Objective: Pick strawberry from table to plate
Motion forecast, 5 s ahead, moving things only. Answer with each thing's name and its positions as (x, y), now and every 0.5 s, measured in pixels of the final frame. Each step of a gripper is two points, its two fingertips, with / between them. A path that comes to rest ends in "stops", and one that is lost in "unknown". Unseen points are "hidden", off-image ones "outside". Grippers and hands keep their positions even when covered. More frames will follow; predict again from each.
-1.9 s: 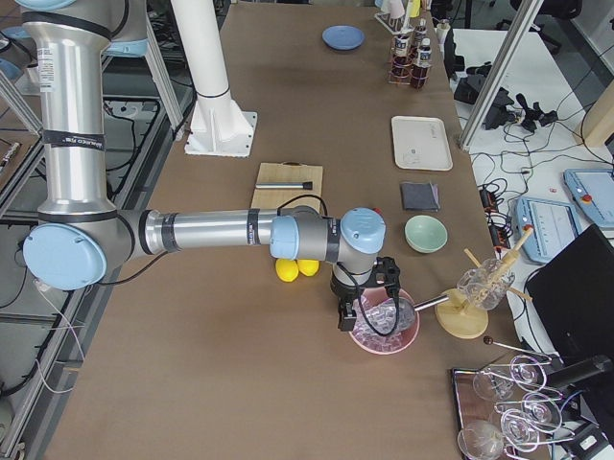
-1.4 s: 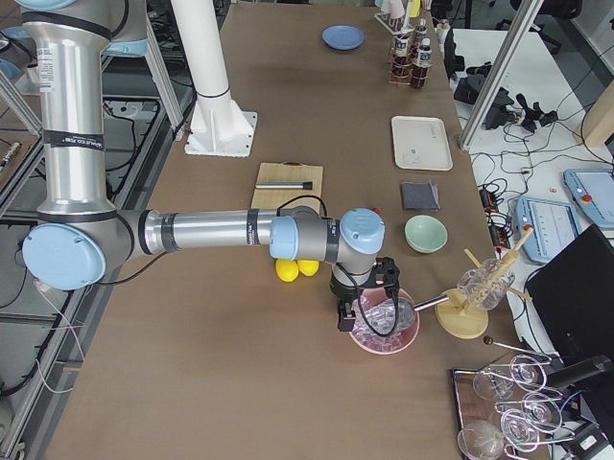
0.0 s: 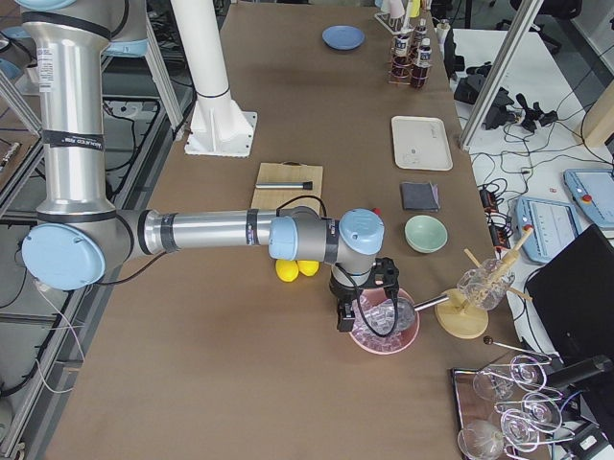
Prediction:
right gripper: (345, 332)/(346, 323) (347, 329)/(347, 321) (354, 317)/(353, 308) (364, 298)/(363, 290) (373, 280)/(373, 272) (372, 267)/(371, 259) (370, 254)/(369, 247) (369, 243)/(368, 236) (371, 241)/(370, 234) (373, 239)/(372, 232) (375, 237)/(374, 231)
left gripper: outside outside outside outside outside outside outside (345, 17)/(345, 14) (346, 22)/(346, 19) (346, 26)/(346, 23) (346, 30)/(346, 26)

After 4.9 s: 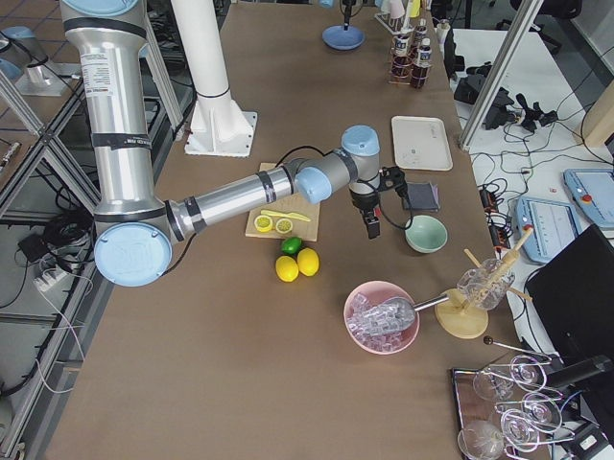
blue plate: (342, 37) (343, 39) (345, 40) (348, 35) (350, 53) (348, 96) (346, 116) (344, 131) stops
right gripper: (374, 238)/(373, 231) (376, 237)/(375, 230) (377, 236)/(376, 229) (377, 236)/(376, 229) (377, 236)/(376, 229) (376, 237)/(375, 230) (376, 237)/(375, 230) (376, 237)/(375, 230) (375, 223)/(375, 217) (377, 215)/(377, 209) (380, 211)/(379, 205)
left gripper: (346, 30)/(346, 26) (347, 31)/(347, 28) (347, 32)/(347, 29) (349, 27)/(349, 24) (349, 44)/(349, 41) (346, 86)/(346, 82) (343, 105)/(343, 101) (341, 120)/(341, 116) (352, 91)/(351, 87) outside outside

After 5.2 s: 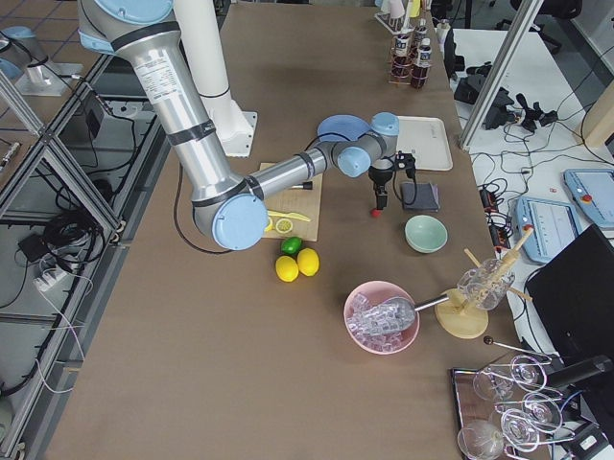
right gripper: (381, 210)/(380, 204) (381, 216)/(381, 209) (381, 215)/(380, 209) (378, 204)/(378, 198) (376, 192)/(376, 187) (366, 175)/(366, 170) (347, 149)/(347, 145) (334, 136)/(334, 133) (330, 137)/(330, 134) (333, 140)/(333, 136) (337, 139)/(337, 135)

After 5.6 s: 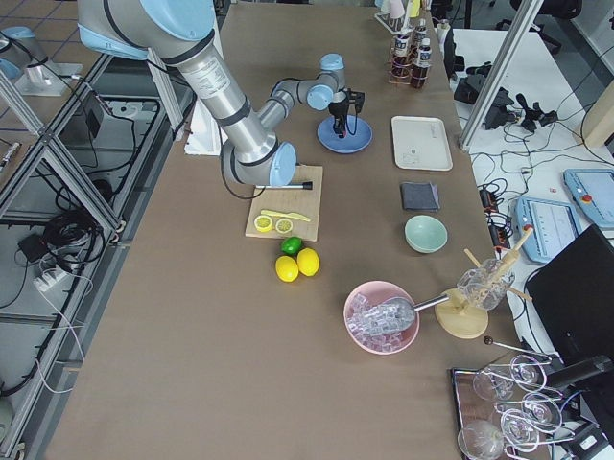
right gripper: (342, 138)/(341, 134) (343, 139)/(342, 134) (351, 143)/(350, 138) (371, 153)/(370, 147) (379, 191)/(379, 185) (377, 262)/(376, 254) (356, 305)/(356, 297) (336, 336)/(337, 328) (334, 340)/(335, 331) stops

